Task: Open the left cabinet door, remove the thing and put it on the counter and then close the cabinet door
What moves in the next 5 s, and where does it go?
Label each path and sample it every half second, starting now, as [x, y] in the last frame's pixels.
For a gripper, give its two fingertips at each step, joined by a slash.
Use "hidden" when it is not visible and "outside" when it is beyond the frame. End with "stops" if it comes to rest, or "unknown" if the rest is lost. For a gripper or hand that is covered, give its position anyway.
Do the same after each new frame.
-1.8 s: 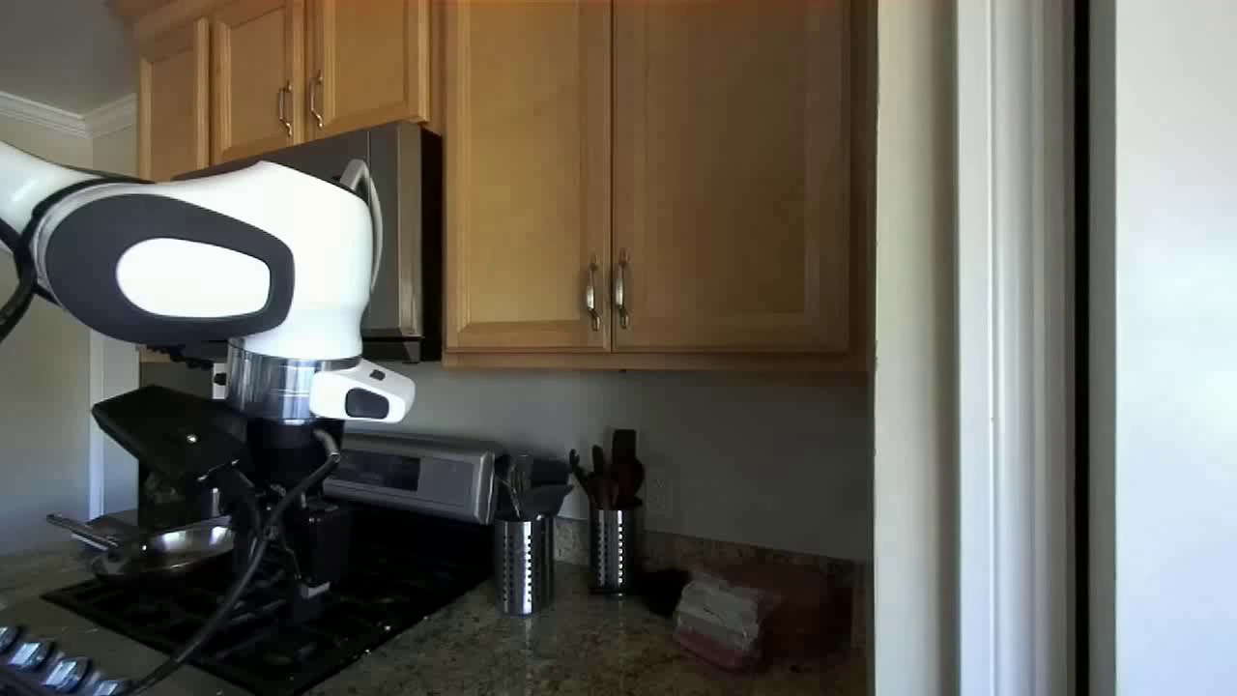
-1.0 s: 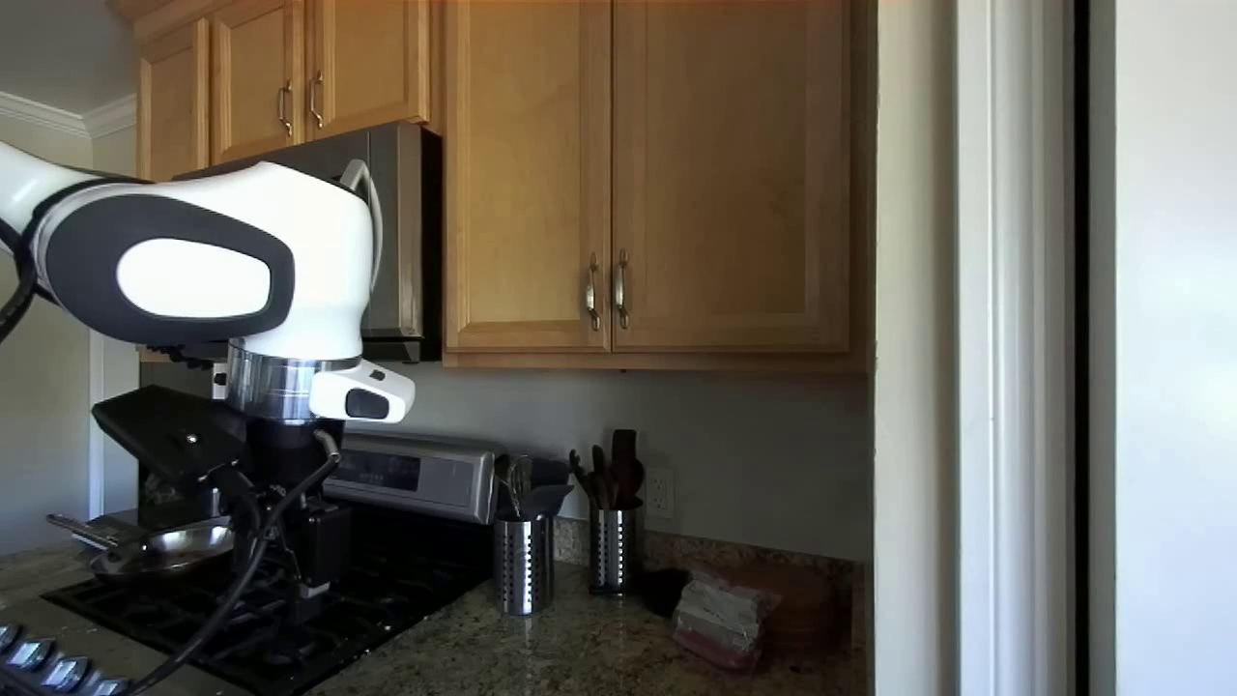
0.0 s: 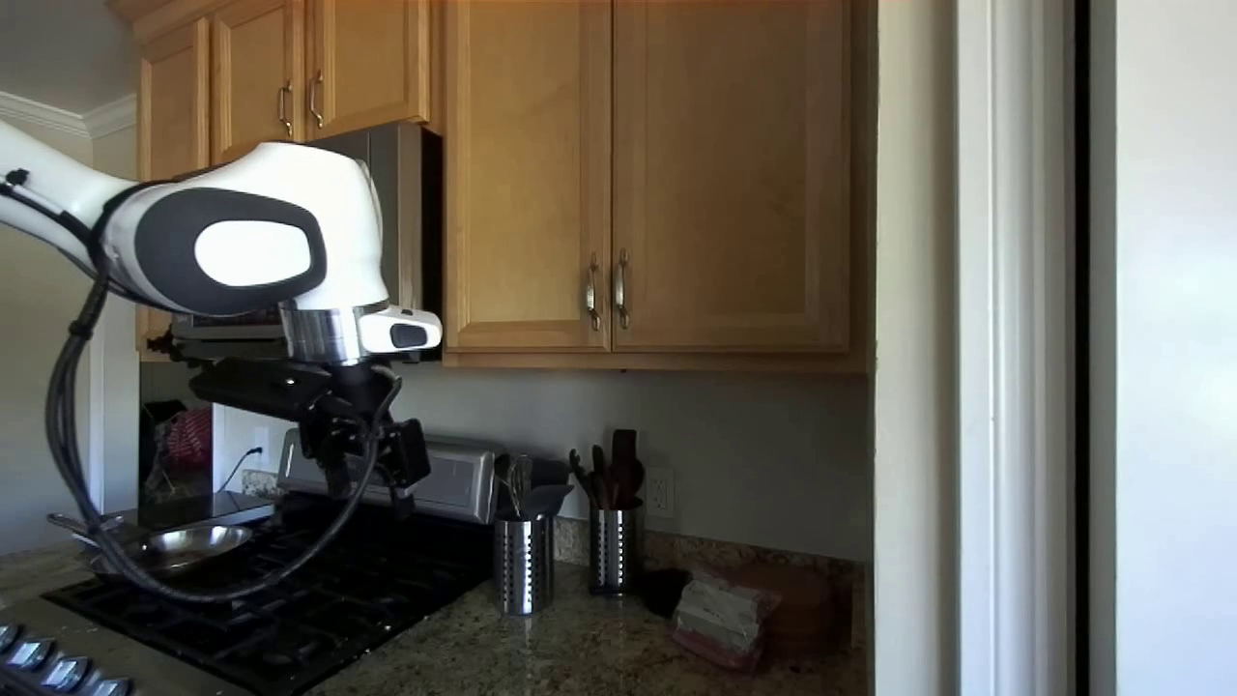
gripper: [406, 513]/[346, 495] [486, 418]/[432, 417] [494, 416]/[440, 415] [505, 379]/[454, 379] [554, 331]/[506, 338] [586, 300]/[540, 310] [602, 286]/[558, 296] [605, 288]/[577, 294] [603, 291]/[589, 294] [593, 293]/[583, 295] [562, 288]/[553, 290]

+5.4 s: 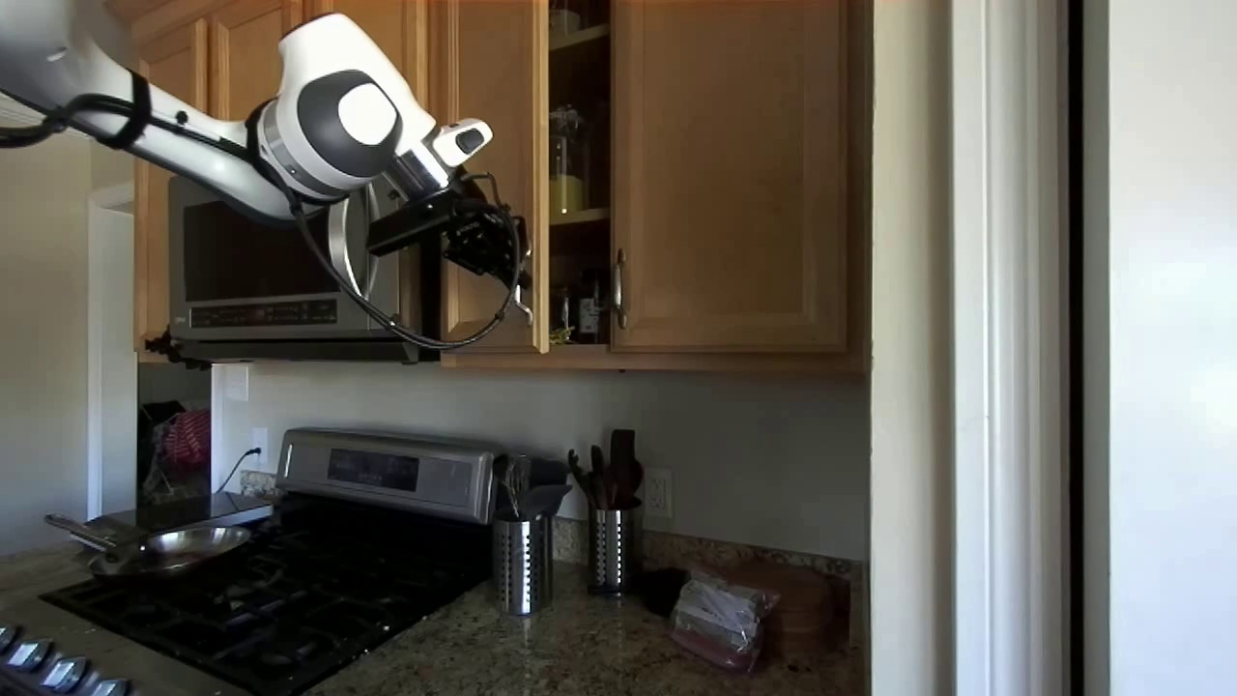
wooden cabinet door with metal handle: [495, 170] [452, 170] [392, 170] [397, 170] [398, 170] [398, 170] [398, 170] [379, 170] [362, 170] [345, 170] [343, 170]
gripper: [526, 284]/[517, 286] [439, 278]/[429, 281] [331, 277]/[293, 292] [335, 308]/[270, 330] [351, 305]/[287, 331] [450, 321]/[418, 334] [452, 336]/[449, 337] [415, 324]/[414, 324] [387, 315]/[385, 315] [432, 323]/[404, 329] [474, 313]/[426, 323]

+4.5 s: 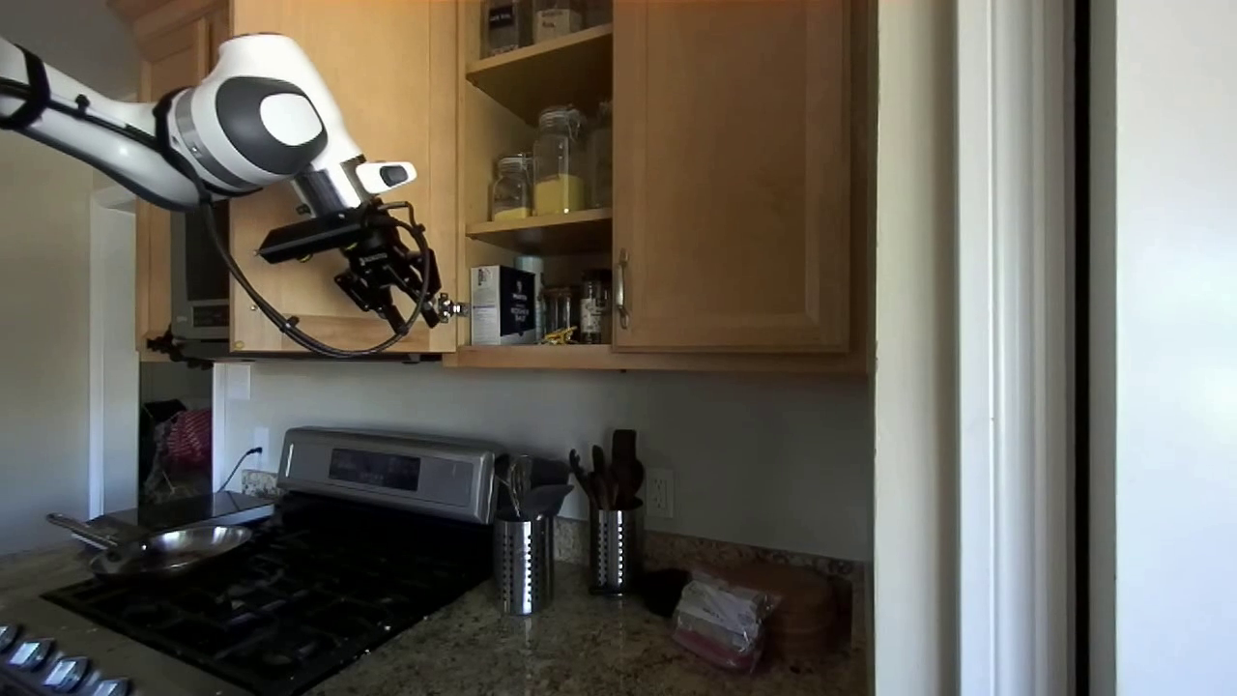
small yellow and white packet: [559, 336] [559, 336] [559, 336] [559, 336] [559, 336] [561, 336] [563, 335] [564, 332] [557, 321] [525, 293] [486, 298]
gripper: [435, 323]/[406, 329] [477, 313]/[428, 323] [524, 324]/[477, 333] [562, 329]/[518, 333] [586, 333]/[544, 333] [587, 340]/[552, 336] [580, 337]/[558, 334] [566, 335]/[560, 334] [554, 323]/[550, 323] [525, 276]/[522, 276] [482, 276]/[478, 276]

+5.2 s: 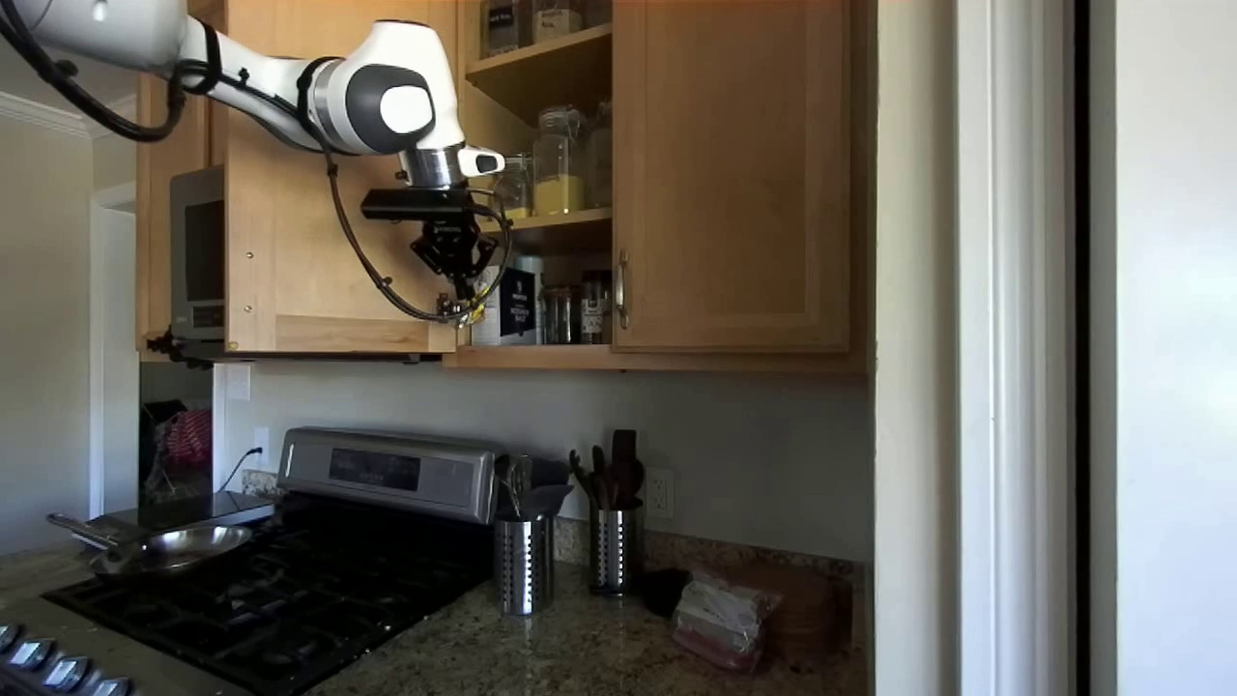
small yellow and white packet: [470, 313] [468, 395] [461, 488] [439, 564] [433, 617] [439, 661] [437, 682] stops
gripper: [472, 297]/[468, 297] [461, 385]/[457, 385] [452, 481]/[448, 481] [427, 551]/[423, 550] [419, 608]/[416, 606] [429, 653]/[424, 652] [451, 635]/[426, 627] [427, 566]/[383, 555] [405, 478]/[355, 471] [393, 391]/[335, 389] [343, 309]/[277, 307]

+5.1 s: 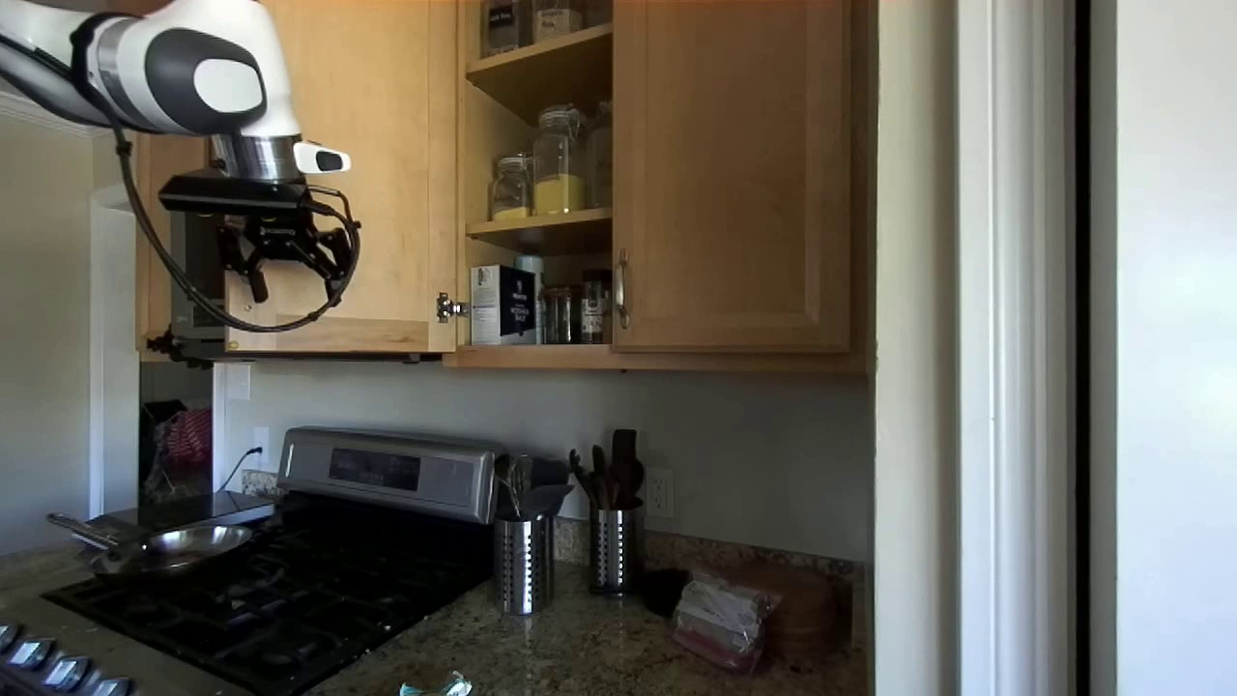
wooden cabinet door with metal handle: [340, 170] [340, 170] [340, 170] [340, 170] [343, 170] [350, 170] [363, 170] [425, 170] [495, 170] [513, 170] [518, 170]
gripper: [335, 302]/[269, 299] [281, 275]/[208, 265] [283, 270]/[213, 260] [293, 281]/[227, 274] [305, 275]/[239, 274] [319, 270]/[254, 273] [345, 264]/[280, 272] [452, 252]/[396, 274] [587, 250]/[547, 289] [587, 287]/[556, 320] [547, 314]/[533, 326]

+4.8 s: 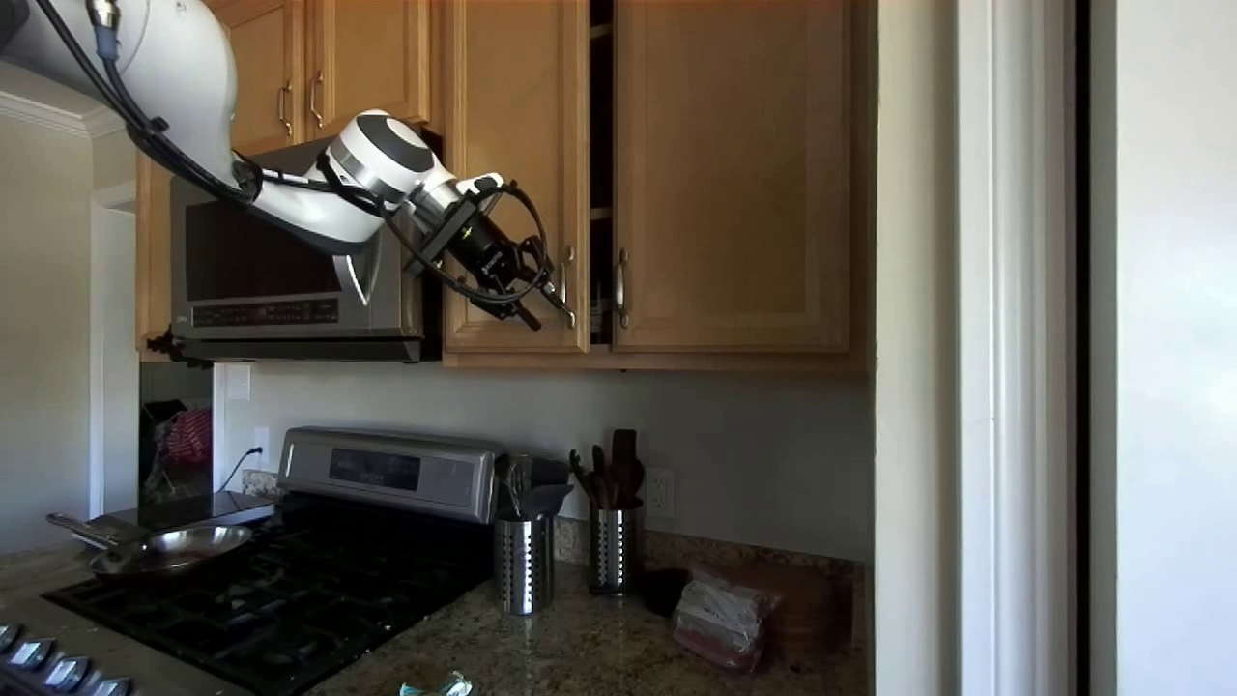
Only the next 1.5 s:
gripper: [562, 305]/[540, 326] [532, 314]/[529, 316] [544, 315]/[541, 316] [552, 322]/[550, 323]

